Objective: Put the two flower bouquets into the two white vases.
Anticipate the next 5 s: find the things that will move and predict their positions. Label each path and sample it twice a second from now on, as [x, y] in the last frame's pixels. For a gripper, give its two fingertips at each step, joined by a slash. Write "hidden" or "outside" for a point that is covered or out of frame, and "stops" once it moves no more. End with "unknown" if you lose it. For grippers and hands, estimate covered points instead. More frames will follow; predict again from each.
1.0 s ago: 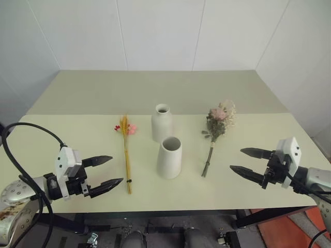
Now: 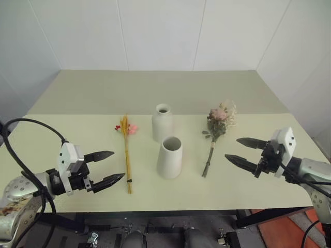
pink rose bouquet: [218, 130] [216, 126] [214, 120] [212, 115] [208, 29] [178, 28] [153, 32] [157, 54] [162, 71] [165, 72] [167, 72]
left gripper: [114, 153]/[125, 174] [114, 146]/[125, 167] [113, 137]/[125, 160] [111, 129]/[124, 152] [100, 119]/[116, 136] [101, 121]/[118, 138] [102, 121]/[118, 139] [103, 121]/[119, 139] [103, 126]/[120, 142] [123, 152]/[132, 154] [125, 146]/[125, 154]
right gripper: [236, 140]/[224, 156] [230, 135]/[220, 147] [221, 132]/[215, 139] [213, 129]/[210, 132] [197, 56]/[193, 56] [169, 57]/[166, 58] [148, 66]/[144, 66] [152, 84]/[148, 85] [177, 87]/[157, 98] [197, 96]/[186, 116] [207, 110]/[204, 135]

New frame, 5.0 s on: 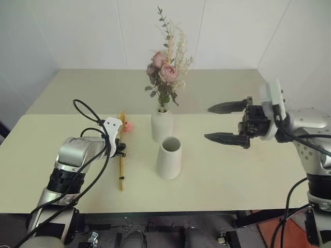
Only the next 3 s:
yellow wheat bouquet with pink flowers: [123, 145] [144, 111] [165, 78] [184, 53] [187, 74] [190, 95] [192, 107]
left gripper: [125, 146]/[125, 154] [146, 118]/[147, 123] [167, 89]/[169, 92] [185, 69]/[187, 69] [148, 93]/[155, 102] [112, 116]/[122, 134] [92, 131]/[103, 154]
right gripper: [207, 110]/[204, 135] [216, 119]/[214, 143] [224, 127]/[223, 152] [232, 133]/[231, 158] [233, 133]/[231, 157] stops

